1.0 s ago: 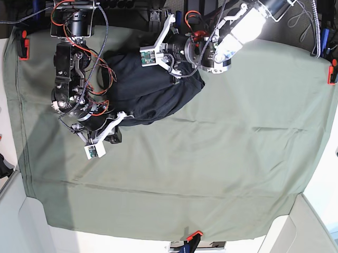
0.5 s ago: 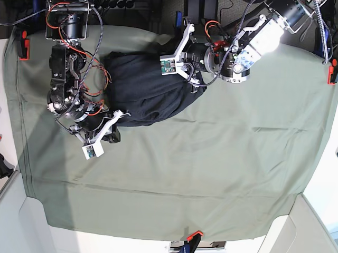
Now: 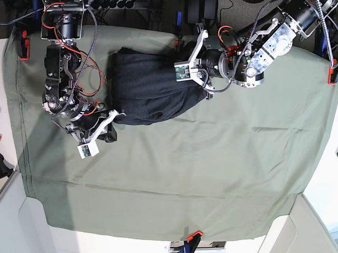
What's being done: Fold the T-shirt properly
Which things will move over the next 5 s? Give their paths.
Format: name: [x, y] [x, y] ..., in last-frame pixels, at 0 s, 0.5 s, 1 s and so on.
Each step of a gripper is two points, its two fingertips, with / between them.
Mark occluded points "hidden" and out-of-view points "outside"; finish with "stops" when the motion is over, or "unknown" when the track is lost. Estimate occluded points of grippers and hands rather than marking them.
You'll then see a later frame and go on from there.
dark navy T-shirt: [154, 87] [164, 96] [174, 105] [183, 110] [195, 108] stops
robot's left gripper: [178, 54]/[178, 54] [190, 87]/[190, 86] [202, 121]/[201, 120] [212, 118]/[212, 117] [225, 114]/[224, 113] [196, 101]/[195, 100] [215, 94]/[215, 93] [228, 103]/[227, 102] [252, 95]/[251, 95] [271, 14]/[271, 13] outside
robot's right gripper: [112, 142]/[111, 142] [114, 128]/[114, 128] [122, 116]/[122, 116] [154, 101]/[154, 101] [170, 96]/[170, 96] [171, 135]/[170, 135] [166, 122]/[166, 123] [166, 129]/[165, 129] [152, 129]/[151, 129] [103, 53]/[103, 53] outside

